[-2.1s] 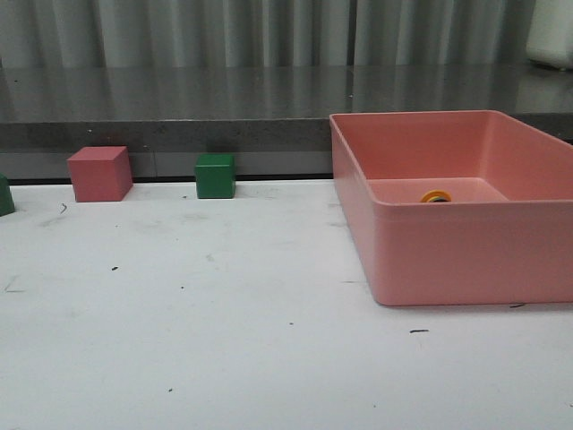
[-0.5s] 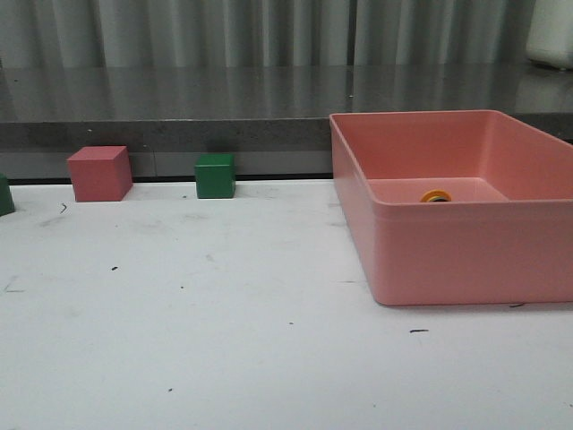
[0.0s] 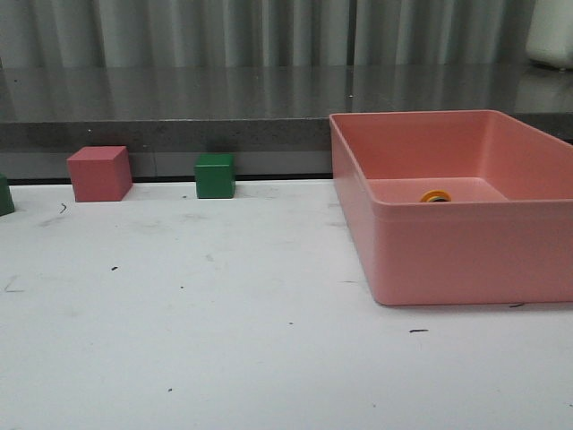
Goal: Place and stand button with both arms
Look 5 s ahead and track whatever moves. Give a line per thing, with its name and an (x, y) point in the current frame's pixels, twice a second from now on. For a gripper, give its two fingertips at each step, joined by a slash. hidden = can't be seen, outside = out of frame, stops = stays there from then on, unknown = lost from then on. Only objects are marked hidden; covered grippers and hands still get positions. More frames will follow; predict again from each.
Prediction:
yellow-capped push button: (449, 223) (449, 223) (449, 223) (449, 223) (449, 223) (449, 223) (449, 223) (450, 223) (450, 222) (450, 221) (410, 139)
robot's right gripper: outside outside outside outside outside (498, 89)/(570, 92) (445, 177)/(508, 178) (419, 212)/(477, 215) (421, 227)/(464, 229) (431, 228)/(465, 229) (411, 139)/(447, 140)

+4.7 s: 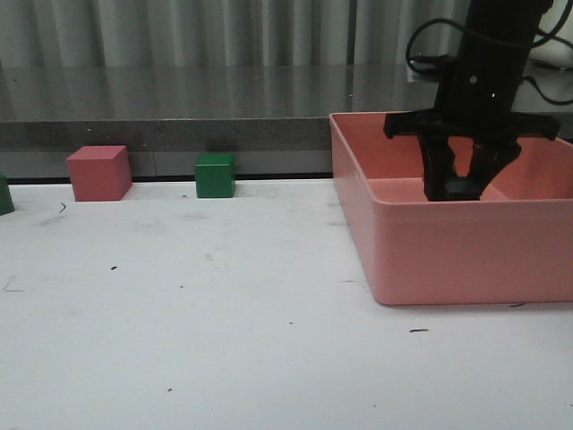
yellow-capped push button: (453, 191) (382, 112) (213, 157) (192, 241) (180, 262) stops
robot's right gripper: (433, 201)/(467, 202) (364, 121)/(400, 122) (188, 165)/(231, 163) (172, 252)/(211, 251) (162, 274)/(201, 277) (159, 236)/(213, 239) (157, 80)/(216, 76) outside outside outside outside

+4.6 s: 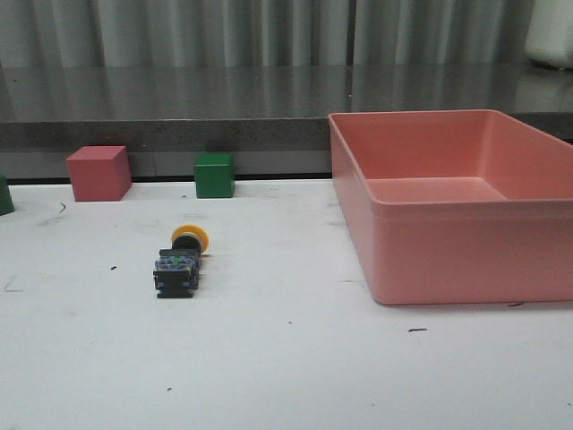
yellow-capped push button: (180, 262) (180, 262) (180, 262) (180, 262) (180, 262) (180, 262) (180, 262) (180, 262) (180, 262) (176, 256) (116, 158)
robot's left gripper: outside outside outside outside outside/(42, 15) (103, 141)/(177, 149) (133, 220)/(200, 224) (157, 250)/(220, 250) (173, 264)/(218, 263) (177, 255)/(209, 254) (125, 153)/(158, 156)

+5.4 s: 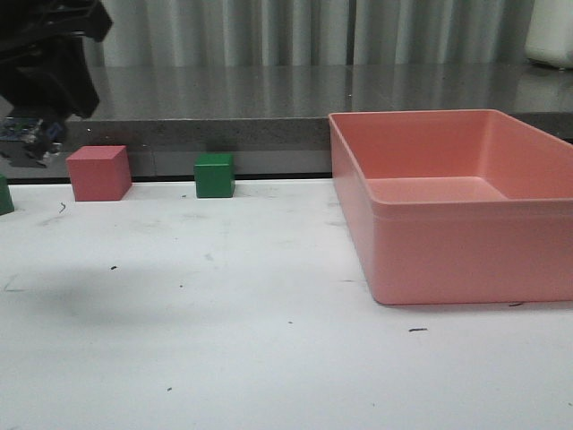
yellow-capped push button: (34, 125) (1, 170) (0, 183) (29, 226) (74, 217) (77, 227) (75, 233) (77, 236) stops
robot's left gripper: (55, 118)/(90, 116) outside/(23, 140) outside/(12, 157) (29, 214)/(62, 212) (83, 200)/(112, 199) (82, 219)/(111, 217) (71, 229)/(106, 228) (45, 198)/(90, 195) outside/(29, 192) outside outside

